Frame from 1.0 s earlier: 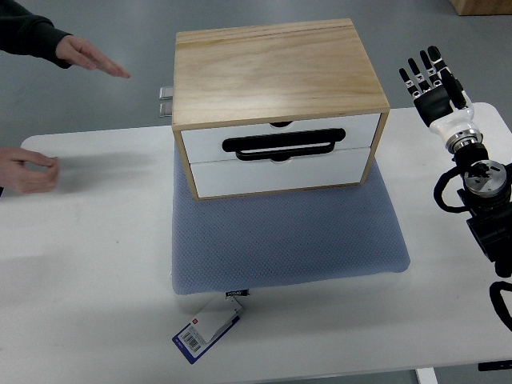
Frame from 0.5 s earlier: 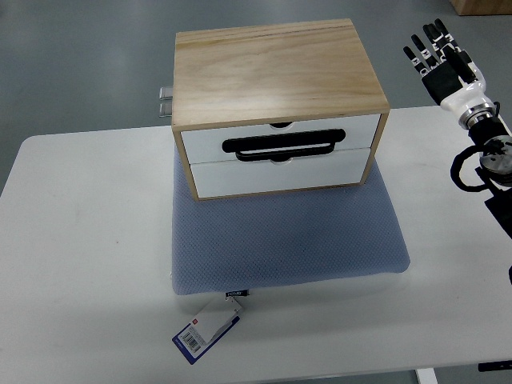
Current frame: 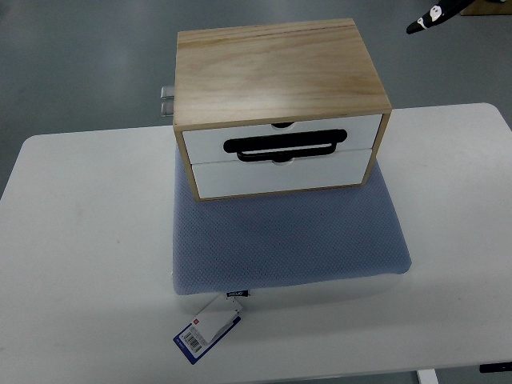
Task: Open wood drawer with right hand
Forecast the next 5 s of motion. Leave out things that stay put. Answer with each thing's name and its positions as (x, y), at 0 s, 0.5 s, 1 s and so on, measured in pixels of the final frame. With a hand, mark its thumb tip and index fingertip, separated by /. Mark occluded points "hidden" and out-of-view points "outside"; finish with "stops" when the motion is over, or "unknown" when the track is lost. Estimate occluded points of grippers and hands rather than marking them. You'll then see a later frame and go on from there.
white-fronted wooden drawer with black handle: (281, 138) (281, 138) (281, 138) (281, 138) (281, 140) (284, 150) (287, 161) (289, 166) stops
right black and white robot hand: (408, 31)/(392, 0) (406, 53)/(380, 0) (309, 150)/(258, 102) (278, 175)/(242, 126) (290, 192)/(259, 147) (318, 214)/(276, 171) (346, 236)/(293, 195) (360, 228)/(300, 184) (368, 68)/(336, 35) outside (478, 19)/(462, 0)

